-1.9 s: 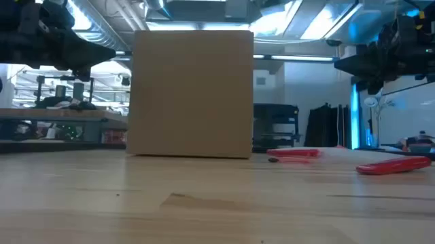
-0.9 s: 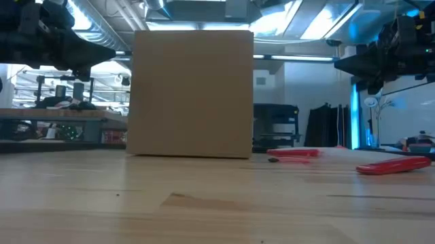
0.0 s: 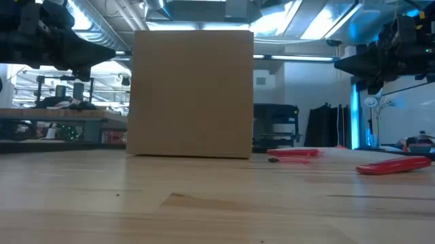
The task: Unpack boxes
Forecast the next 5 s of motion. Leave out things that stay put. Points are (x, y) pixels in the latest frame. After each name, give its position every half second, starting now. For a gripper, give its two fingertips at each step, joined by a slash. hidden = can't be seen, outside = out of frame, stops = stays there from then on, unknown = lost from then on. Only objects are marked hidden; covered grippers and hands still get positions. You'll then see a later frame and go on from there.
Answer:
red utility knife: (394, 165) (394, 165) (394, 165) (394, 165) (394, 165) (394, 165) (394, 165) (393, 165) (382, 165) (341, 163) (324, 162)
robot's left gripper: (115, 61)/(115, 61) (115, 61)/(115, 61) (115, 61)/(115, 61) (115, 58)/(115, 58) (114, 32)/(114, 32) (126, 22)/(126, 22) (134, 20)/(134, 20) (134, 20)/(134, 20) (136, 27)/(136, 27) (144, 41)/(144, 41) (141, 52)/(141, 52)
robot's right gripper: (335, 66)/(335, 66) (335, 66)/(335, 66) (336, 63)/(336, 63) (338, 57)/(338, 57) (338, 57)/(338, 58) (351, 41)/(340, 58) (403, 113)/(375, 121) (412, 172)/(380, 167) (378, 181)/(364, 178) (296, 136)/(295, 136) (322, 145)/(312, 144)

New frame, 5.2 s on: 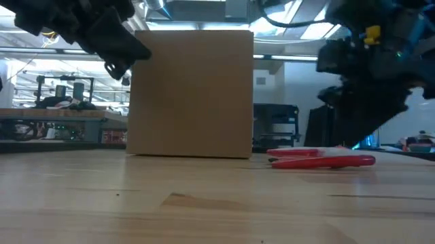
red utility knife: (324, 162) (294, 161) (272, 162) (275, 163) (275, 163) (278, 163) (278, 160) (278, 158) (279, 159) (282, 164) (284, 166)
robot's left gripper: (149, 63)/(149, 63) (180, 91)/(179, 91) (229, 108)/(229, 108) (228, 144)/(225, 142) (239, 177)/(236, 177) (241, 176)/(240, 176) (240, 176)/(240, 176) (243, 172)/(243, 172) (245, 170)/(245, 170) (246, 169)/(246, 169) (251, 150)/(251, 148)
robot's right gripper: (347, 146)/(336, 145) (315, 165)/(313, 165) (283, 135)/(280, 136) (279, 131)/(279, 141) (297, 126)/(295, 136) (302, 138)/(298, 140) (299, 146)/(295, 146) (288, 137)/(288, 142) (291, 157)/(288, 163) (281, 168)/(279, 171) (283, 174)/(279, 172)

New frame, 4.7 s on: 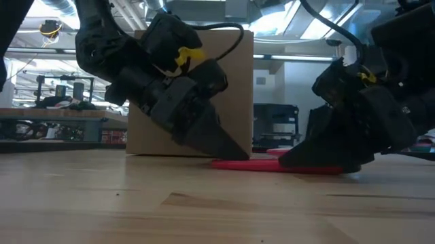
brown cardboard box: (191, 94) (191, 94) (191, 94) (189, 94) (187, 93) (186, 92) (180, 87) (176, 82) (175, 81) (174, 81) (167, 80)
red utility knife: (285, 166) (283, 166) (280, 165) (284, 117) (288, 68) (292, 19) (295, 17) (297, 14) (294, 12) (296, 14) (288, 19)
robot's left gripper: (247, 168)/(247, 168) (250, 147)/(250, 144) (250, 146)/(250, 143) (250, 109)/(248, 103) (206, 11)/(208, 4) (193, 54)/(195, 50) (173, 4)/outside outside (184, 12)/(181, 5) (185, 12)/(183, 4) (188, 13)/(186, 6)
robot's right gripper: (282, 170)/(279, 172) (279, 178)/(274, 172) (283, 187)/(280, 183) (279, 166)/(277, 166) (281, 21)/(279, 34) (284, 16)/(285, 24) (298, 0)/(299, 6) (289, 16)/(291, 25) (290, 6)/(293, 16) (288, 12)/(292, 21) (282, 18)/(285, 25)

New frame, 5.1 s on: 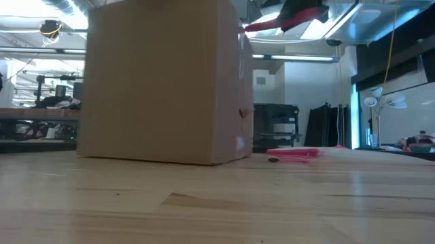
red utility knife: (287, 20) (287, 16) (329, 23) (338, 125) (324, 164) (326, 169) (334, 172) (340, 174) (332, 172) (325, 169) (318, 165)
robot's left gripper: (191, 13)/(189, 5) outside outside outside outside outside outside outside outside outside outside
robot's right gripper: (280, 20)/(283, 28) (281, 16)/(284, 24) (330, 8)/(324, 21) (338, 136)/(328, 138) (310, 175)/(299, 172) (344, 151)/(326, 149) (333, 166)/(324, 164) (363, 136)/(341, 147) (338, 181)/(331, 178) (342, 186)/(333, 180) (338, 121)/(332, 139)

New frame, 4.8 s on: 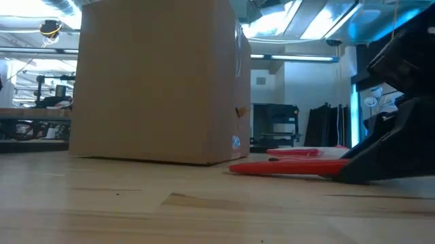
red utility knife: (325, 167) (307, 162) (290, 157) (272, 151) (273, 159) (273, 166) (273, 166) (272, 168) (274, 156) (279, 134) (287, 73)
robot's right gripper: (346, 177)/(337, 175) (328, 116)/(331, 146) (281, 115)/(305, 161) (325, 106)/(320, 160) (300, 90)/(287, 109) (311, 141)/(282, 142) (304, 176)/(273, 168) (290, 189)/(272, 180) (281, 189)/(271, 182) (279, 164)/(272, 162) (304, 21)/(297, 34)

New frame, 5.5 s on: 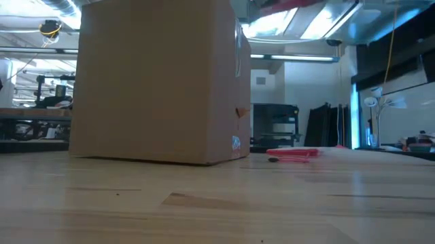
brown cardboard box: (160, 79) (159, 79) (159, 79) (158, 80) (157, 80) (157, 81) (159, 80) (171, 76) (224, 70) (218, 70) (211, 73)
red utility knife: (296, 1) (287, 16) (285, 15) (285, 10) (284, 6) (296, 21) (318, 64) (304, 100) (306, 37) hidden hidden
robot's left gripper: outside (194, 1)/outside outside outside (213, 12)/(215, 12) outside (115, 11)/(119, 8) (116, 25)/(120, 20) outside (134, 34)/(137, 33) (128, 24)/(129, 15)
robot's right gripper: outside/(301, 6) (283, 15)/(285, 21) (283, 13)/(284, 20) (280, 20)/(282, 26) (282, 7)/(280, 16) outside/(301, 1) (326, 86)/(317, 92) (306, 104)/(299, 107) outside outside/(290, 1) (279, 23)/(282, 24)

